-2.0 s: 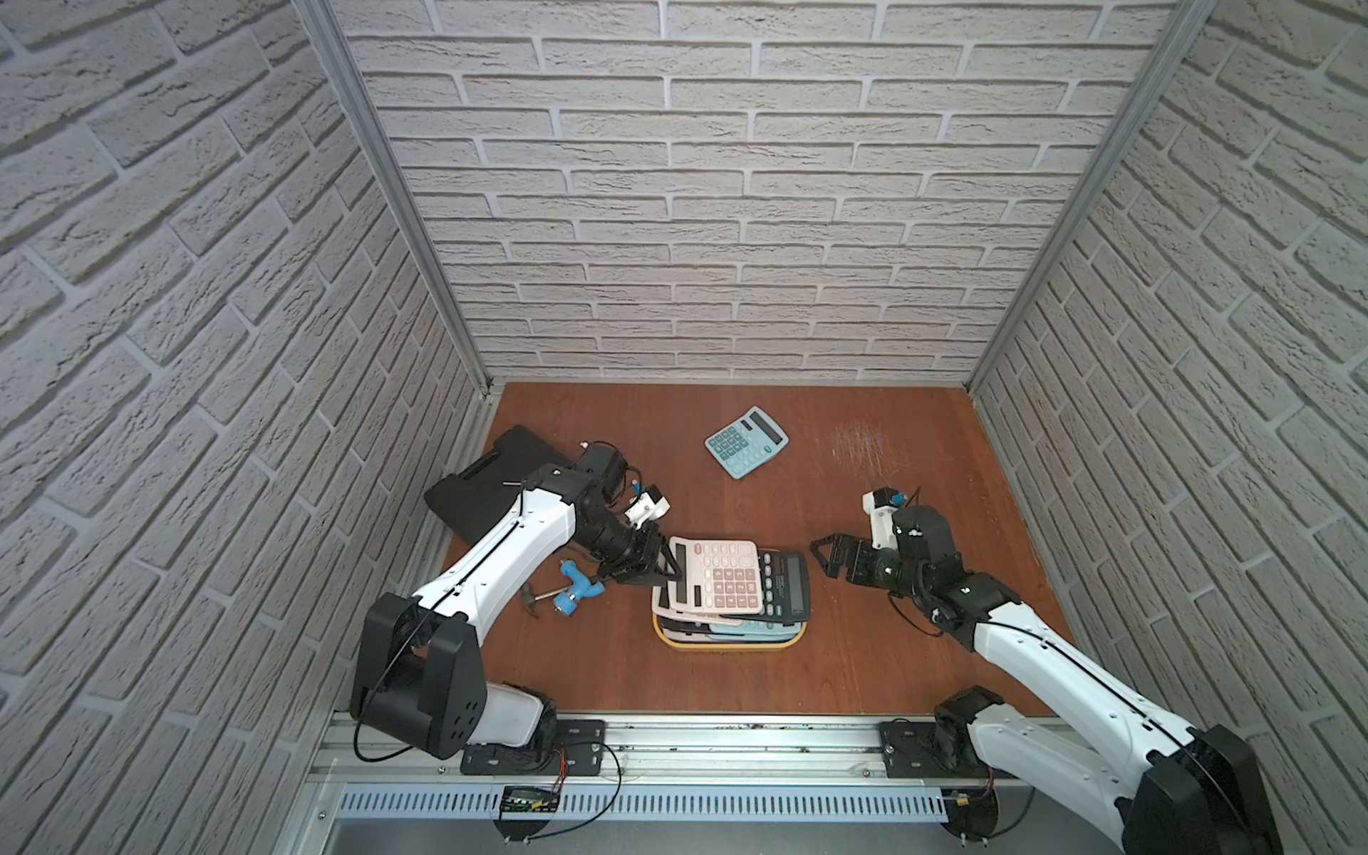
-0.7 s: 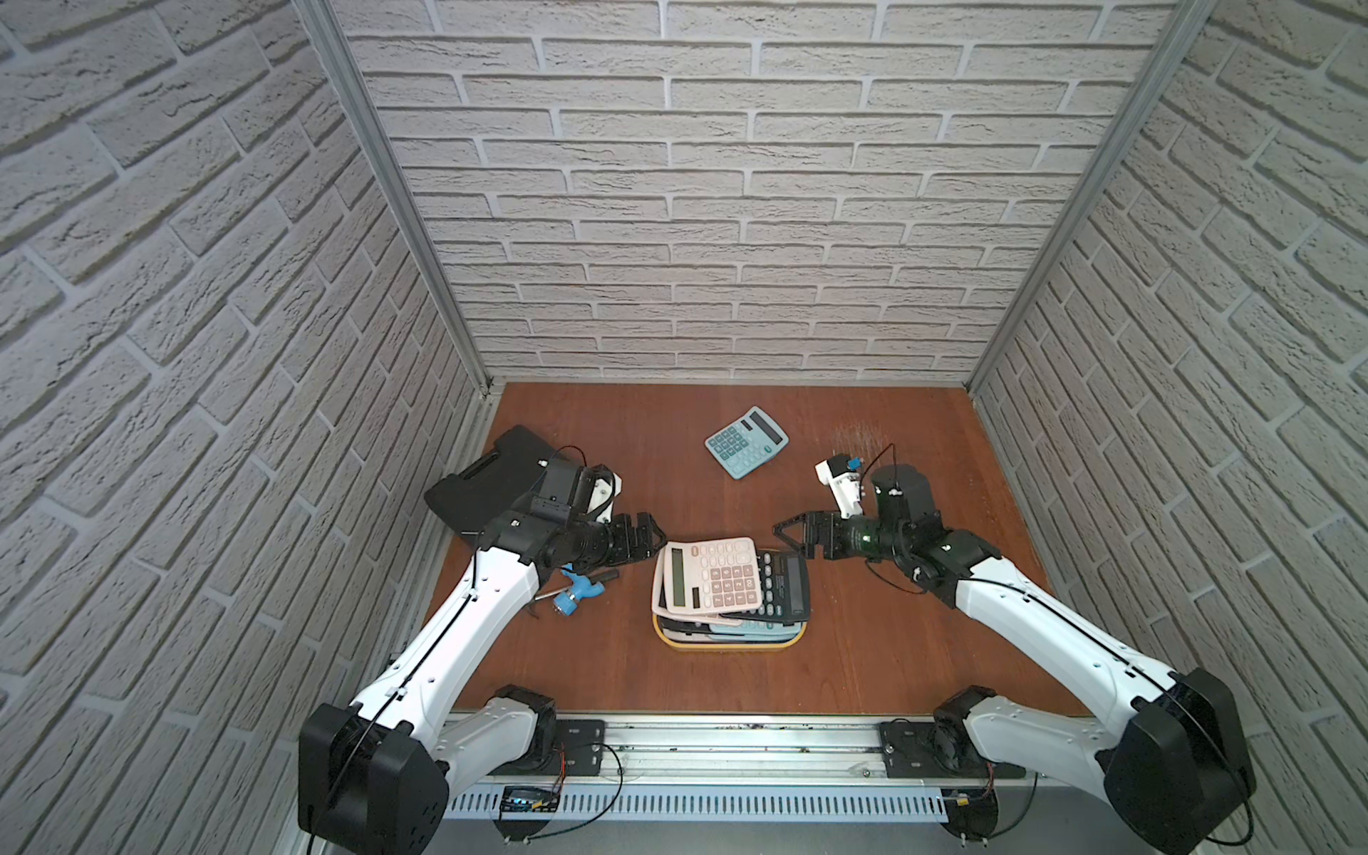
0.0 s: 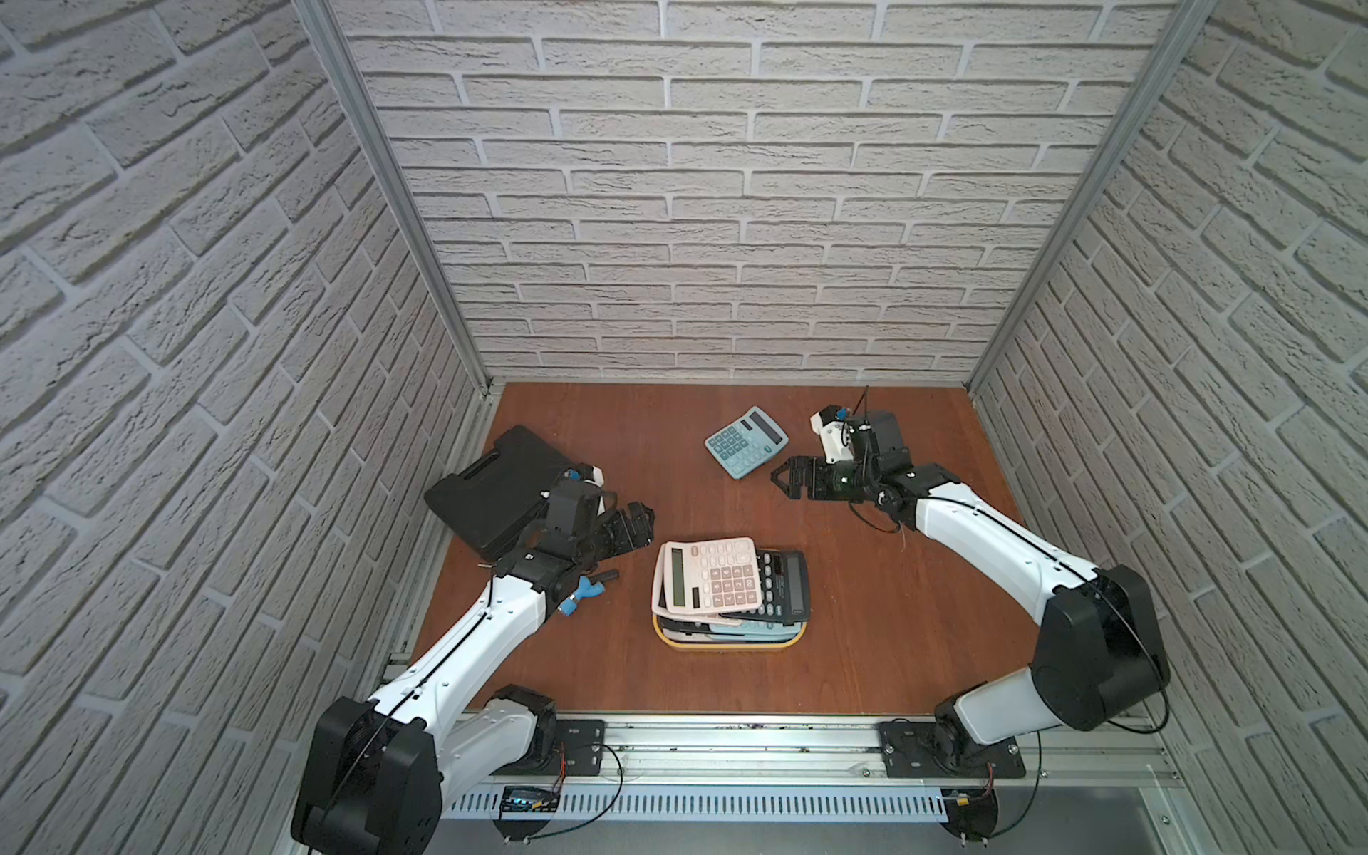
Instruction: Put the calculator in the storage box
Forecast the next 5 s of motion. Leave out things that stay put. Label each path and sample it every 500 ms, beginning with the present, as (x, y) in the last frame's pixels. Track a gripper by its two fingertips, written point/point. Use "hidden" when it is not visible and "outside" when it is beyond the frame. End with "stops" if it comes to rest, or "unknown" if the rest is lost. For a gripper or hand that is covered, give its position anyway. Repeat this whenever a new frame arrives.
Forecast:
light blue calculator: (746, 442) (746, 442) (746, 442) (751, 442) (751, 442) (740, 444) (750, 450) (763, 456) (769, 486) (773, 529) (769, 554)
robot's right gripper: (774, 475)/(815, 477) (771, 433)/(798, 439) (761, 432)/(783, 438) (774, 420)/(798, 427) (766, 419)/(783, 425) (764, 428)/(767, 430) (781, 440)/(784, 442) (794, 452)/(797, 455) (800, 486)/(803, 489) (811, 526)/(814, 528) (806, 558)/(810, 560)

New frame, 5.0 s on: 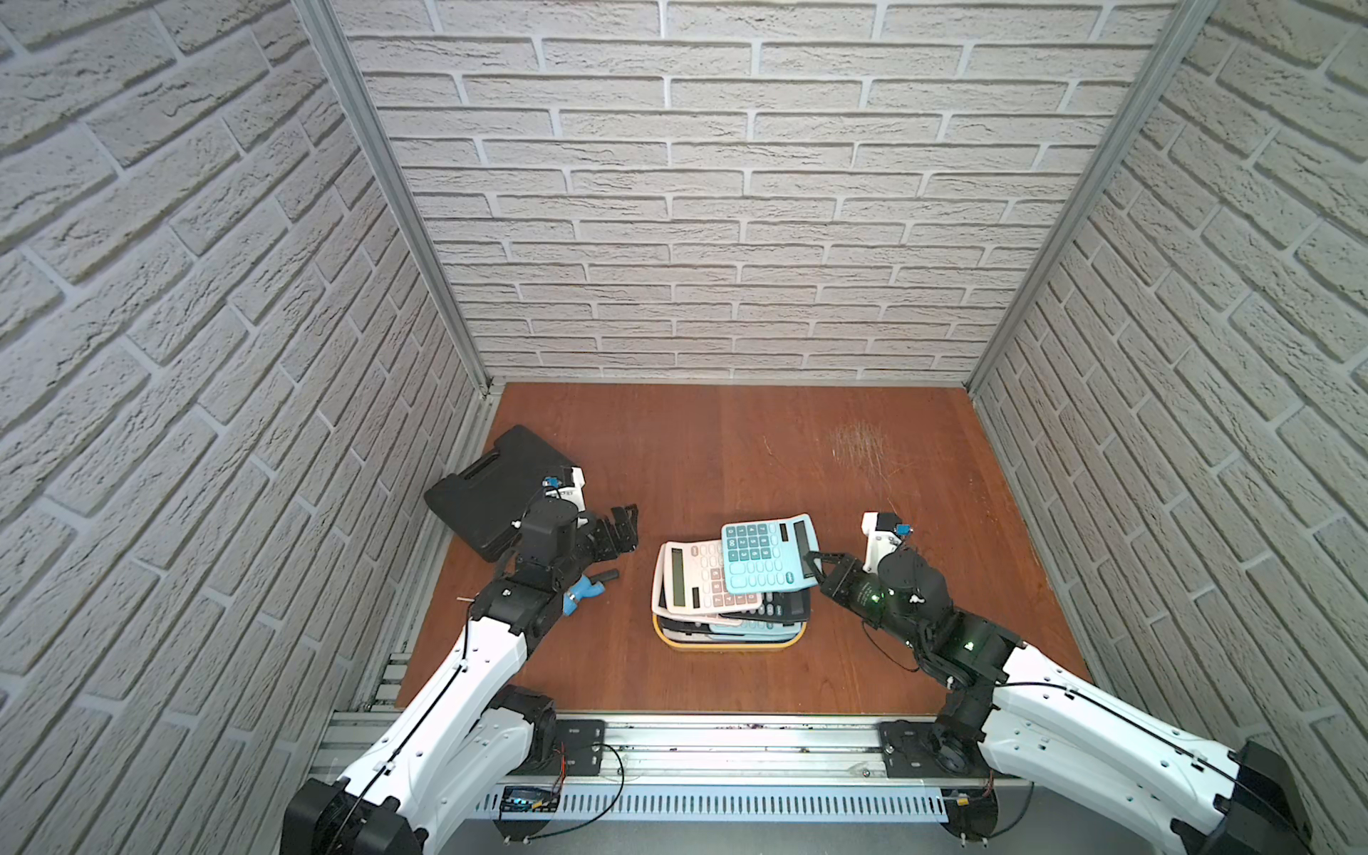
robot's left gripper: (586, 519)/(634, 509) (585, 518)/(634, 508) (585, 518)/(633, 508) (584, 517)/(632, 507) (576, 515)/(626, 506) (565, 513)/(618, 507) (543, 516)/(599, 507) (514, 522)/(574, 513) (519, 521)/(576, 522) (508, 517)/(562, 512) (525, 504)/(577, 504)
robot's right gripper: (807, 556)/(811, 559) (802, 569)/(805, 572) (800, 574)/(807, 580) (799, 577)/(814, 589) (803, 581)/(834, 599) (811, 573)/(854, 585) (835, 549)/(891, 544) (834, 520)/(894, 506) (878, 498)/(934, 503) (896, 498)/(949, 508) (885, 497)/(938, 501)

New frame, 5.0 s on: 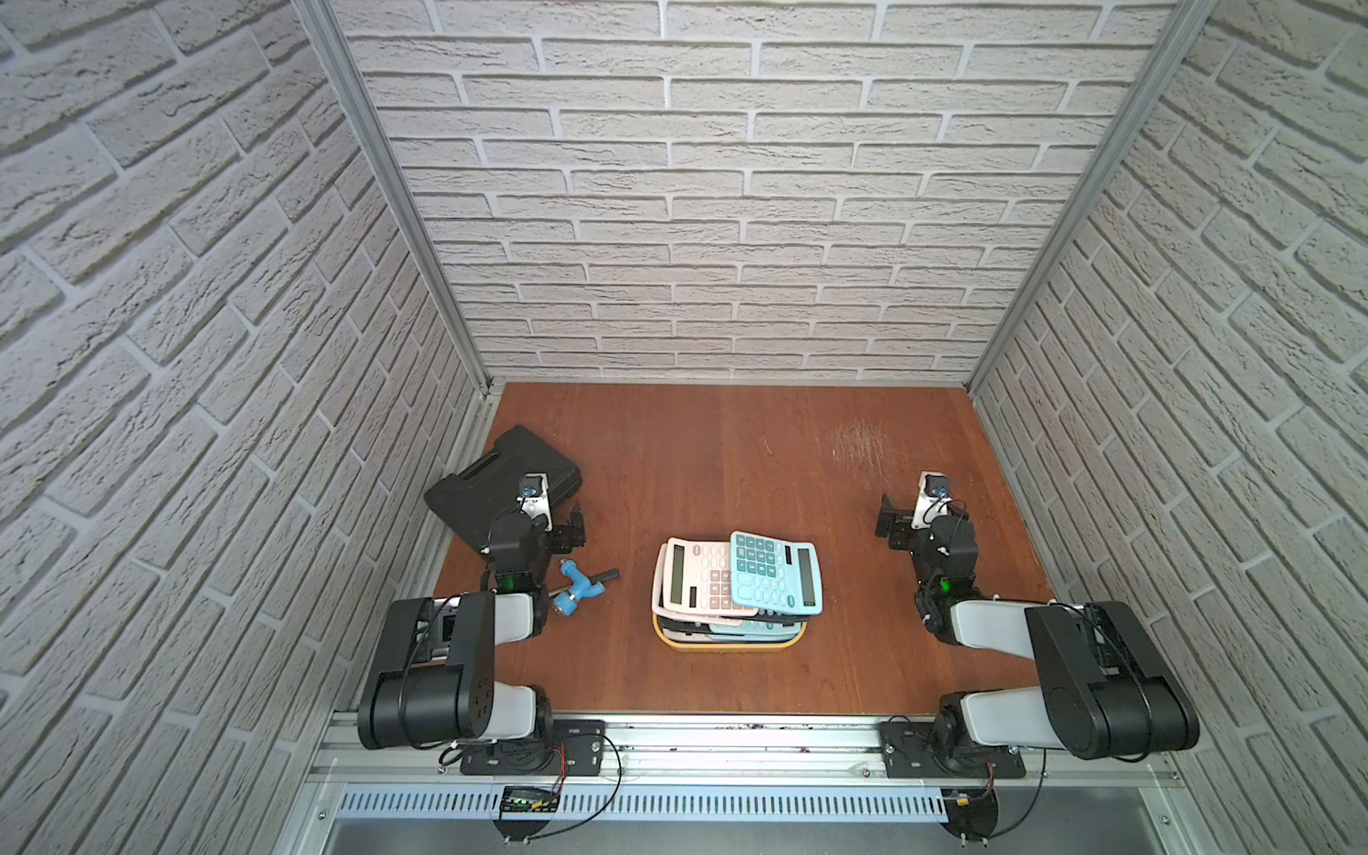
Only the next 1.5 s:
robot's left gripper: (525, 504)/(577, 504) (549, 485)/(598, 493) stops

